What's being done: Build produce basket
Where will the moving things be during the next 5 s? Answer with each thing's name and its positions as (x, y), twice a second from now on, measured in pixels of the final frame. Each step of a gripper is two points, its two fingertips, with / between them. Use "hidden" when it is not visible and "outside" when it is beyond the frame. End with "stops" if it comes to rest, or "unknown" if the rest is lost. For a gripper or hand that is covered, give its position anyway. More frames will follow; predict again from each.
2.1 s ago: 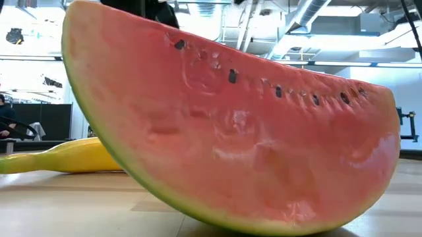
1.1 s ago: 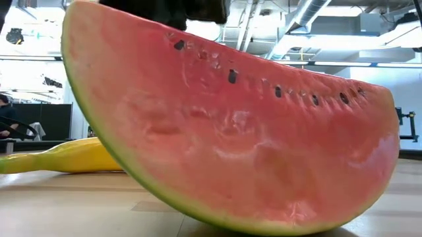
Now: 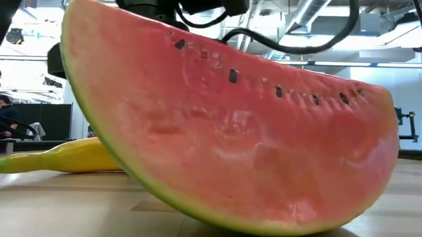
yellow banana: (125, 155) (141, 141) (179, 74) (210, 16) (228, 30) hidden hidden hidden hidden hidden hidden
robot's left gripper: (165, 162)/(143, 169) (166, 162)/(156, 167) (214, 63)/(211, 61) (207, 15)/(206, 13) (212, 51)/(213, 48) (199, 86)/(199, 84) (196, 120)/(195, 119) (202, 118)/(201, 118) (201, 118)/(201, 117) (212, 54)/(214, 44) (157, 17)/(152, 3)

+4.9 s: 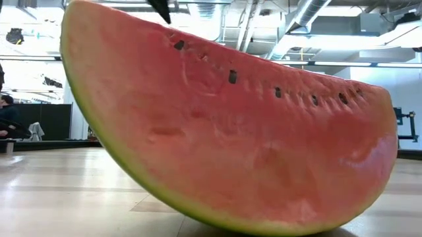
watermelon slice: (229, 122) (229, 122) (229, 122) (229, 122) (229, 122) (229, 122) (229, 122) (277, 132) (287, 123) (254, 24) (236, 23)
robot's left gripper: (169, 16)/(167, 4) (98, 36)/(91, 17) (94, 34)/(87, 15) (101, 33)/(95, 16) (101, 38)/(95, 24) (100, 41)/(94, 28) (100, 42)/(94, 28) (100, 42)/(93, 28) (100, 42)/(93, 28) (100, 41)/(95, 27) (102, 40)/(99, 24)
robot's right gripper: outside outside outside outside/(314, 15) outside/(301, 18) outside/(276, 35) (321, 29)/(289, 82) (359, 156)/(315, 174) (329, 161)/(319, 169) (254, 21)/(256, 27) (240, 29)/(241, 32)

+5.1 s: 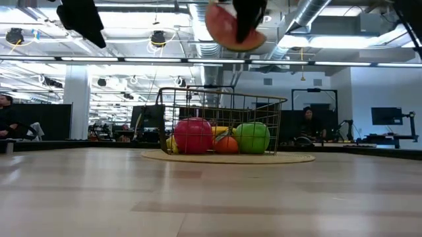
watermelon slice: (234, 29) (218, 77) (216, 99) (221, 100) (223, 100) (220, 99) (214, 100) (224, 116) (227, 119) (225, 119) (229, 119)
red pomegranate: (193, 136) (193, 136) (193, 136) (193, 136) (193, 136) (193, 136) (193, 136) (193, 136) (194, 135) (200, 134) (204, 135)
small orange: (226, 145) (226, 145) (226, 145) (226, 145) (226, 145) (226, 145) (227, 145) (230, 145) (233, 145) (242, 144) (245, 145)
green apple: (253, 138) (253, 138) (253, 138) (253, 138) (253, 138) (253, 138) (253, 138) (258, 138) (260, 138) (264, 138) (265, 138)
robot's left gripper: (103, 39)/(101, 23) (115, 34)/(118, 16) stops
robot's right gripper: (238, 41)/(239, 43) (222, 96)/(222, 98) (227, 112)/(228, 113) (229, 110)/(232, 112) (228, 110)/(231, 111) (228, 110)/(231, 111) (221, 110)/(223, 110) (232, 125)/(233, 125) (235, 133)/(236, 133) (241, 133)/(246, 132) (238, 99)/(244, 102)

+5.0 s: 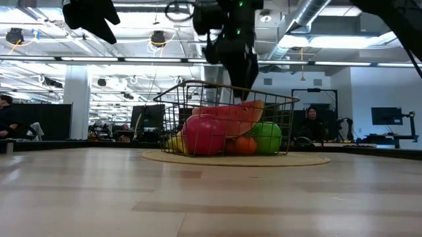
robot's left gripper: (114, 35)/(118, 18) (116, 34)/(116, 19) (105, 40)/(104, 38) (106, 47)/(106, 47) (114, 56)/(114, 56) (115, 48)/(115, 48) (105, 53)/(105, 53) stops
robot's right gripper: (238, 99)/(244, 102) (246, 51)/(251, 54) outside outside (330, 17)/(330, 17) (327, 20)/(327, 20) (339, 19)/(339, 19) (339, 28)/(339, 28) (327, 49)/(327, 49) (324, 66)/(324, 66) (322, 76)/(322, 76)

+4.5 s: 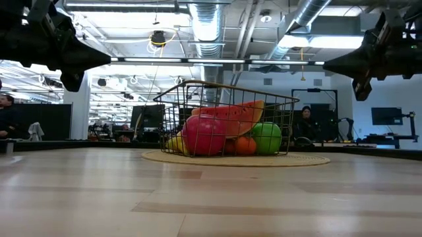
robot's right gripper: (324, 66)/(324, 66) (322, 76)/(322, 76) (321, 87)/(321, 87) (322, 86)/(322, 88) (328, 78)/(327, 80) (333, 77)/(331, 78) (331, 72)/(329, 74) (332, 79)/(330, 80) stops

